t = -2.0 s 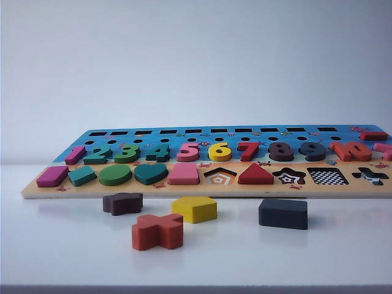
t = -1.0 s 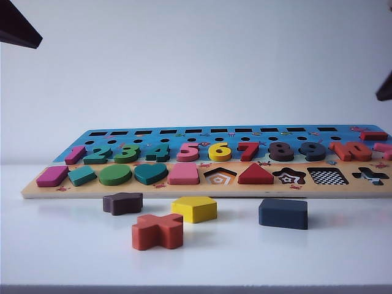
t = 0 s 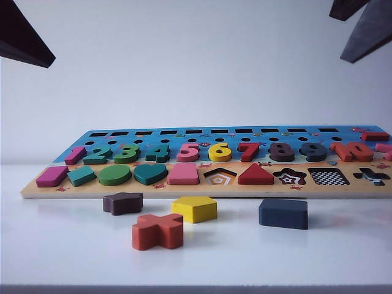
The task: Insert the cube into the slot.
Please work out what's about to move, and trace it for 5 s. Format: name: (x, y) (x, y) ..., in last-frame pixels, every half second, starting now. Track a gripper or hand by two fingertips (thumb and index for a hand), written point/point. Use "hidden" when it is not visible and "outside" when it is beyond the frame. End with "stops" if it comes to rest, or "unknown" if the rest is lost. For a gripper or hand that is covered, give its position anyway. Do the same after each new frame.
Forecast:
dark blue square block: (283, 214) (283, 214) (283, 214) (283, 214) (283, 214) (283, 214) (287, 212) (285, 202) (277, 138) (324, 130) (333, 149)
robot's left gripper: (45, 54)/(45, 54) (40, 57)/(40, 57) (31, 66)/(31, 66) stops
robot's right gripper: (327, 22)/(339, 62) (337, 119)/(320, 132) (279, 191)/(279, 178) (255, 201)/(269, 188) (261, 205)/(276, 190) (264, 221)/(277, 203) (272, 220)/(279, 211) (276, 219)/(282, 210) (253, 122)/(274, 128) (290, 114)/(315, 120) (304, 148)/(330, 152)

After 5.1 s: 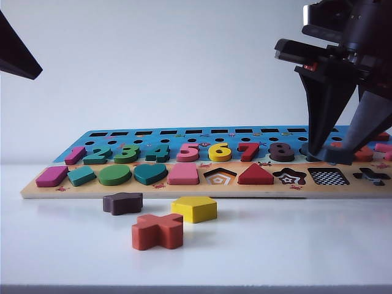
dark blue square block: (333, 154) (328, 159) (327, 165) (327, 166) (329, 167) (327, 172) stops
robot's right gripper: (310, 157)/(336, 161) (302, 158)/(329, 163) (305, 167)/(332, 171) (305, 167)/(332, 171) (306, 168)/(335, 172) (304, 169)/(342, 174) (309, 164)/(347, 167) (308, 160)/(345, 163) (310, 144)/(311, 144) (296, 149)/(297, 149) (299, 172)/(299, 173)

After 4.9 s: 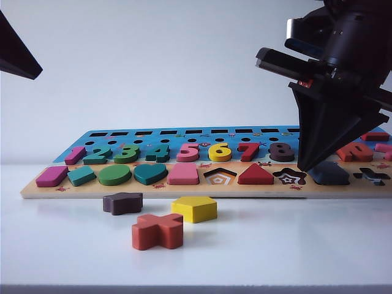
robot's left gripper: (31, 66)/(31, 66) (31, 66)/(31, 66) (31, 66)/(31, 66) (31, 66)/(31, 66) (31, 66)/(31, 66) (31, 66)/(31, 66) (16, 46)/(16, 46) outside outside outside outside
robot's right gripper: (297, 172)/(297, 172) (303, 172)/(304, 172) (302, 169)/(302, 169) (276, 54)/(278, 55) (345, 46)/(347, 47) outside outside outside outside outside outside

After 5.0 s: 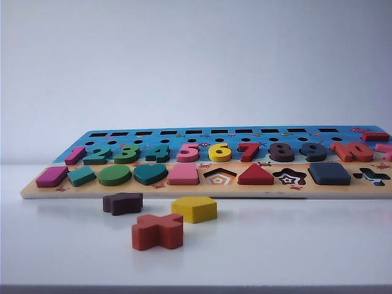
dark blue square block: (330, 173) (330, 173) (330, 173) (330, 173) (330, 173) (330, 173) (330, 173) (330, 173) (330, 178) (332, 191) (333, 198)
human hand: outside outside outside outside outside outside outside (357, 162)/(309, 166) (351, 172)/(307, 176) (356, 183)/(302, 187) (359, 189)/(298, 194)

